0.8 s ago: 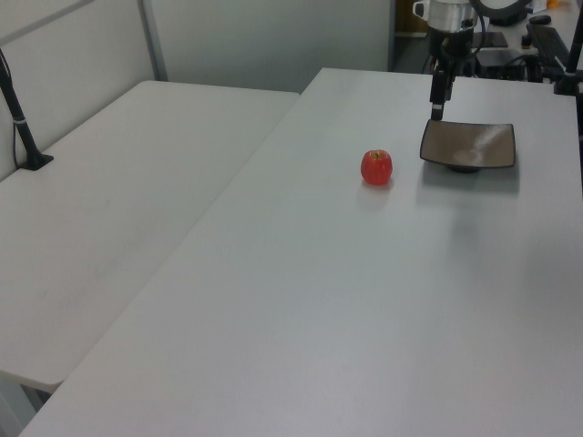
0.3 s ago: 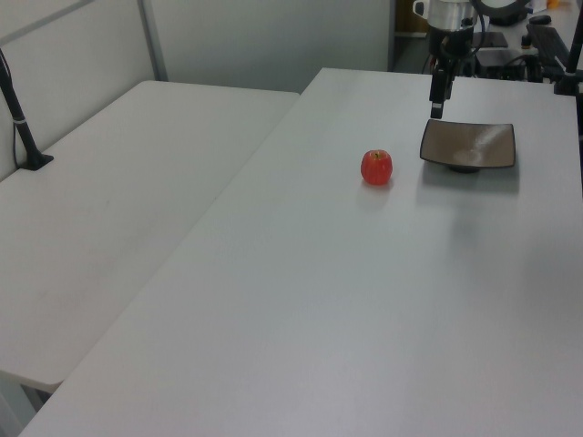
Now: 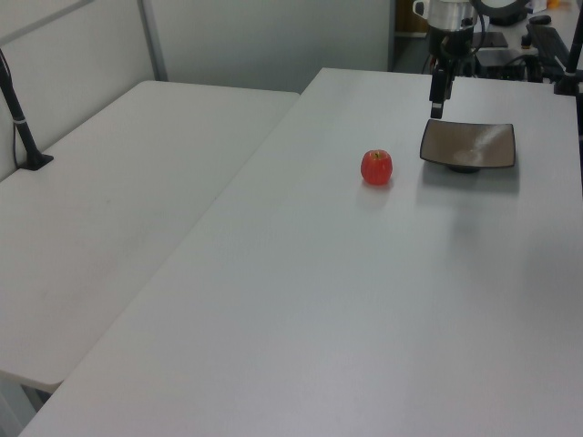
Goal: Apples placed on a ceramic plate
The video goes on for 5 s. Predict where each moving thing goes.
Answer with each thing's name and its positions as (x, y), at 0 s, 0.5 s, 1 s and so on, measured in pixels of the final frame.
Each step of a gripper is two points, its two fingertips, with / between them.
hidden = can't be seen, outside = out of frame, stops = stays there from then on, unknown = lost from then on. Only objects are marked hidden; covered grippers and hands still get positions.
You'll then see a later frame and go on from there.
red apple: (376, 168) (376, 168) (376, 168) (376, 168) (376, 168) (376, 167) (375, 152) (396, 124) (433, 131) (469, 141) (472, 144)
gripper: (444, 100)/(436, 118) (418, 96)/(407, 113) (394, 113)/(380, 130) (386, 133)/(374, 153) (386, 147)/(375, 168) (382, 151)/(371, 169) (376, 146)/(367, 161) (396, 104)/(387, 118) (434, 123)/(430, 137) (449, 132)/(448, 149) (447, 126)/(446, 147)

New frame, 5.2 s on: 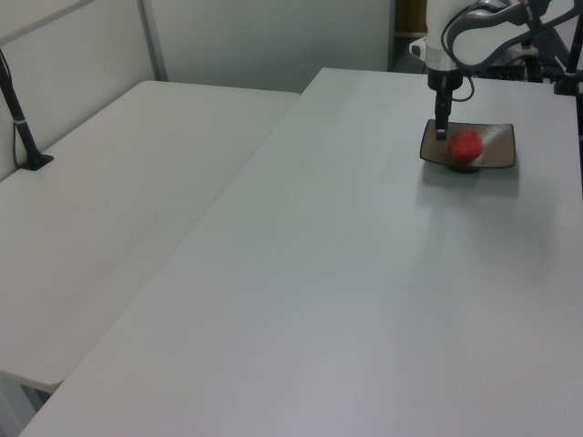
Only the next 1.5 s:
gripper: (443, 117)/(441, 138) (442, 101)/(428, 120) (433, 93)/(419, 109) (433, 100)/(422, 117)

